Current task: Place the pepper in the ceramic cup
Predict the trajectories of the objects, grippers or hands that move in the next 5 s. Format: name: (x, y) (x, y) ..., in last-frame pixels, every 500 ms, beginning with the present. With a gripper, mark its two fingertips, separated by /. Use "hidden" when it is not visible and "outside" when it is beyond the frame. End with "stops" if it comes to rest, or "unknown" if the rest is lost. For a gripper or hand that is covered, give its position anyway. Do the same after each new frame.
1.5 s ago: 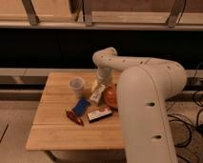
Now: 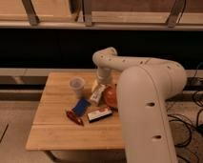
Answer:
robot's right gripper: (94, 93)/(112, 89) (94, 93)/(112, 89) (88, 96)/(105, 89) (83, 105)/(99, 94) (74, 111)/(85, 96) (72, 117)/(81, 101) (65, 120)/(73, 103) (59, 124)/(67, 107) (59, 128)/(66, 112) (61, 129)/(69, 113) (62, 130)/(71, 115)

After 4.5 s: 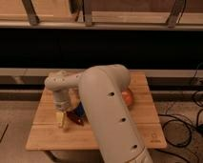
red pepper: (75, 118) (75, 118) (75, 118) (73, 112) (70, 105) (67, 94) (63, 76) (67, 74) (73, 83) (77, 86) (77, 87)
robot's right gripper: (61, 129)/(69, 113) (62, 130)/(71, 115) (65, 127)/(69, 120) (67, 123)/(67, 122) (64, 112)/(65, 111) (57, 94)/(57, 93) (52, 77)/(53, 76) (55, 70)/(56, 69) (63, 80)/(64, 79) (67, 83)/(68, 81) (66, 89)/(69, 76)

